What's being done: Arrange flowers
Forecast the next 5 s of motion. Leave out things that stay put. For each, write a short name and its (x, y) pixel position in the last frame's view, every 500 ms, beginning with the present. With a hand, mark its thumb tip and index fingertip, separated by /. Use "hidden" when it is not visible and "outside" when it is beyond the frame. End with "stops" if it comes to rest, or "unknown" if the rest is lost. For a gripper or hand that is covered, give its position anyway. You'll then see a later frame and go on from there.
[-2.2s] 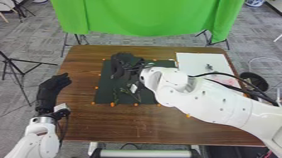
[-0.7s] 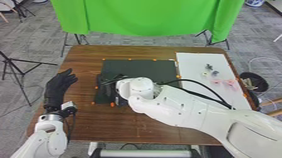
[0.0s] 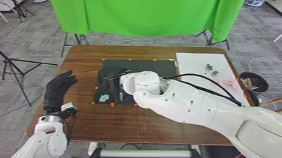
left robot hand: (75, 77)/(72, 71) (75, 77)/(72, 71) (75, 77)/(72, 71) (75, 77)/(72, 71) (75, 77)/(72, 71) (74, 77)/(71, 71) (72, 78)/(69, 72) (70, 79)/(67, 73) (70, 81)/(67, 75) (70, 82)/(67, 76) (71, 83)/(69, 77)
right robot hand: (108, 97)/(100, 91) (106, 88)/(101, 76) (104, 93)/(96, 83) (101, 98)/(91, 91) (102, 100)/(91, 93) (108, 94)/(99, 85) (120, 73)/(119, 61) (133, 52)/(138, 37) (187, 62)/(195, 52) (208, 76)/(216, 69) (212, 86)/(217, 80)

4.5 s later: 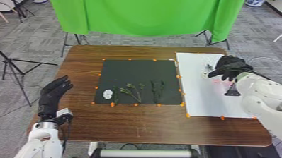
small pink flower head: (216, 82) (216, 82) hidden hidden (128, 60) hidden (110, 79) (110, 80) (111, 81) (110, 81) hidden
left robot hand: (70, 82)/(67, 76) (71, 83)/(69, 77) (71, 84)/(69, 78) (72, 84)/(70, 79) (74, 84)/(72, 79) (78, 82)/(76, 77) (81, 82)/(78, 76) stops
right robot hand: (208, 76)/(216, 69) (212, 86)/(217, 80) (209, 83)/(212, 79) (173, 73)/(173, 69) (130, 63)/(127, 58) (108, 76)/(105, 71) (111, 82)/(107, 77) (112, 83)/(109, 78) (112, 84)/(108, 78) (113, 83)/(106, 76) (98, 85)/(98, 77)

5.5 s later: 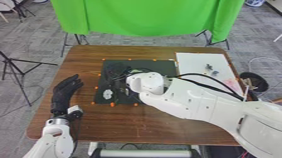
left robot hand: (81, 80)/(78, 75) (80, 81)/(78, 76) (79, 82)/(77, 77) (78, 84)/(74, 77) (76, 87)/(68, 76) (76, 88)/(69, 77) stops
right robot hand: (105, 86)/(107, 79) (115, 73)/(118, 64) (125, 60)/(129, 49) (151, 47)/(156, 34) (202, 57)/(213, 47) (215, 78)/(228, 70) (220, 90)/(227, 83) (219, 75)/(223, 70) (187, 49)/(190, 43) (202, 68)/(211, 57) (212, 80)/(221, 70)

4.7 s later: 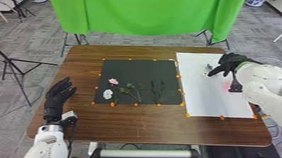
large pink flower head: (227, 86) (227, 88) (227, 90) (209, 74) (162, 60) (131, 67) (120, 80) (116, 82) (119, 82) (121, 85) (124, 86)
left robot hand: (75, 89)/(69, 78) (76, 89)/(70, 78) (77, 89)/(70, 78) (77, 89)/(70, 78) (77, 89)/(70, 78) (77, 88)/(71, 78) (78, 87)/(73, 77) stops
right robot hand: (208, 75)/(219, 63) (215, 83)/(222, 74) (221, 90)/(225, 86) (203, 74)/(206, 69) (162, 63)/(161, 57) (133, 71)/(129, 65) (122, 84)/(119, 78) (116, 86)/(113, 79) (121, 85)/(118, 79) (122, 85)/(119, 77) (130, 70)/(129, 57)

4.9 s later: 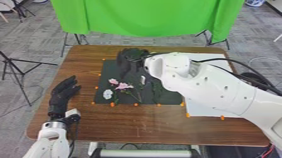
cream daisy head: hidden hidden (205, 74) hidden (205, 77) (189, 64) (162, 63) (135, 78) (136, 83) stops
right robot hand: (121, 77)/(119, 64) (163, 43)/(171, 30) (185, 62)/(195, 52) (197, 75)/(206, 67) (200, 78)/(206, 72) (185, 67)/(189, 61) (160, 67)/(162, 61) (135, 80)/(135, 75) (134, 84)/(134, 79) (136, 82)/(135, 72) (162, 44)/(168, 32)

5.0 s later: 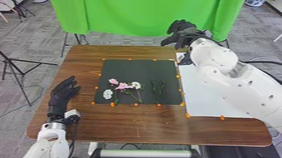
blue-grey flower head: hidden hidden hidden hidden (200, 63) (166, 65) (151, 72) (153, 76) (157, 78) (156, 81) (159, 81)
right robot hand: (162, 44)/(168, 32) (179, 58)/(187, 47) (197, 71)/(206, 62) (209, 77)/(216, 71) (199, 68)/(205, 64) (165, 68)/(168, 63) (150, 75)/(153, 70) (153, 79)/(155, 73) (156, 80)/(158, 74) (155, 75)/(159, 67) (156, 57)/(165, 47)

